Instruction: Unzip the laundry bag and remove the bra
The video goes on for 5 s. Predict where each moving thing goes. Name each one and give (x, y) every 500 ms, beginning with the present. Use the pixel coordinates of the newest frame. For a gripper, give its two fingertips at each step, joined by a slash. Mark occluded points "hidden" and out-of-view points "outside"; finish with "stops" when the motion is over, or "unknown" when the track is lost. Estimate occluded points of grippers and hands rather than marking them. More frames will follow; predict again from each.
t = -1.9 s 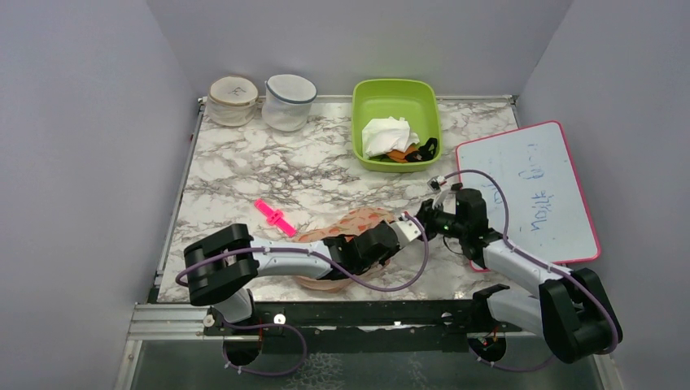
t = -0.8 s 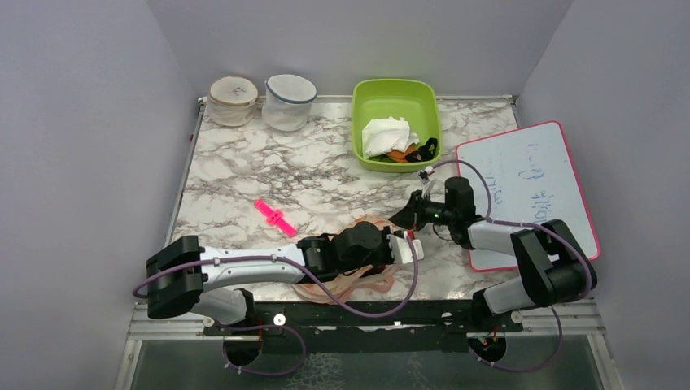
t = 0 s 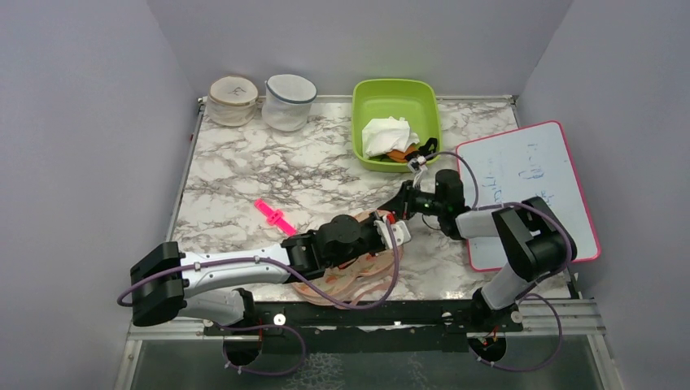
peach patterned mesh laundry bag: (347, 257) (350, 256) (348, 254) (347, 252) (349, 249) (348, 235) (344, 223) (341, 221) (341, 221) (359, 224) (362, 224)
red bra with black straps: (349, 252) hidden hidden hidden hidden (350, 239) (349, 235) (347, 234) (347, 232) (375, 228) (381, 227)
robot's left gripper: (400, 222)/(401, 224) (370, 231)/(383, 251) (357, 256)/(363, 272) (353, 260)/(356, 267) (364, 254)/(366, 257) (345, 190)/(347, 192) (316, 165)/(323, 169) (290, 113)/(326, 129) (286, 131)/(321, 148) (292, 132)/(326, 150) (294, 133)/(327, 151)
robot's right gripper: (377, 209)/(378, 209) (387, 199)/(400, 198) (403, 197)/(425, 195) (402, 199)/(424, 197) (401, 199)/(422, 196) (400, 199)/(421, 196) (389, 207)/(407, 203) (354, 247)/(371, 235) (356, 250)/(379, 244) (384, 227)/(410, 225) (392, 224)/(410, 234)

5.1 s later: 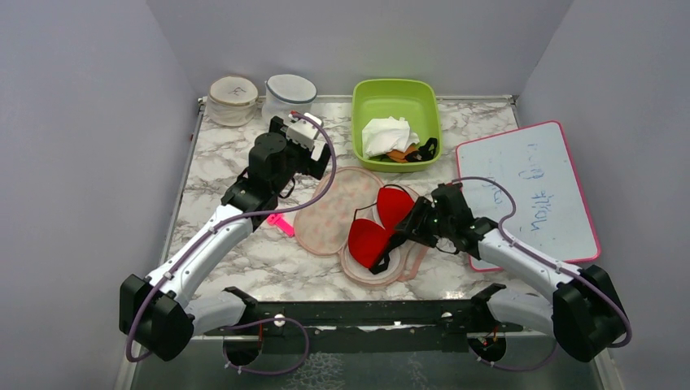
red bra with black straps: (382, 227) (382, 227) (380, 225) (379, 224) (378, 223) (375, 221) (375, 223) (382, 214) (385, 172) (385, 127) (389, 110)
robot's right gripper: (396, 227)/(409, 236) (393, 230)/(406, 240) (390, 223)/(401, 233) (393, 227)/(399, 236) (392, 222)/(395, 227) (388, 222)/(390, 226) (388, 213)/(388, 214) (394, 191)/(395, 190) (396, 139)/(397, 139) (396, 97)/(397, 97) (390, 90)/(391, 90)

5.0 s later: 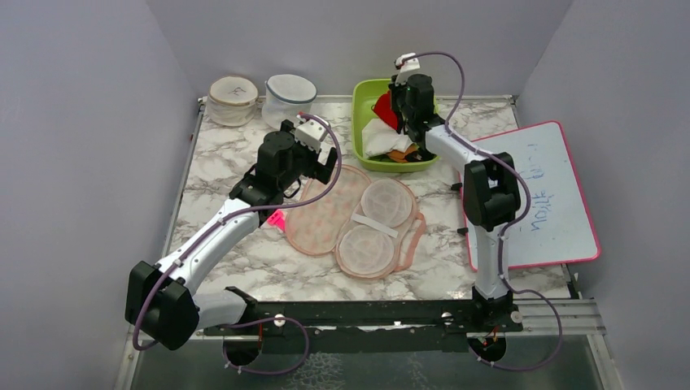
peach patterned mesh laundry bag: (354, 221) (354, 221) (354, 221) (354, 221) (354, 221) (354, 221) (354, 221) (354, 221) (351, 219) (333, 218) (315, 219)
robot's left gripper: (306, 140)/(337, 159) (307, 142)/(337, 161) (308, 143)/(338, 162) (305, 152)/(334, 168) (300, 169)/(325, 180) (307, 180)/(323, 187) (298, 181)/(318, 191) (299, 193)/(310, 199) (306, 195)/(307, 196) (288, 198)/(290, 198) (265, 202)/(267, 202)
robot's right gripper: (390, 90)/(392, 89) (367, 122)/(375, 121) (386, 145)/(400, 142) (394, 184)/(408, 174) (393, 191)/(405, 179) stops

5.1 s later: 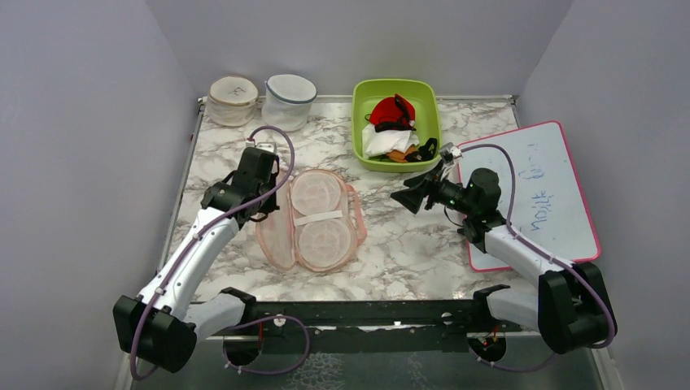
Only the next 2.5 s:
peach patterned mesh laundry bag: (310, 220) (329, 221) (344, 221) stops
robot's left gripper: (268, 202)/(271, 202) (335, 210)/(337, 210) (358, 215)/(360, 216) (348, 215)/(371, 220) (272, 169)/(305, 170) (211, 102)/(258, 107)
robot's right gripper: (392, 193)/(403, 182) (392, 194)/(403, 182) (392, 193)/(403, 182) (392, 194)/(403, 182) (392, 194)/(404, 184) (444, 144)/(476, 127)

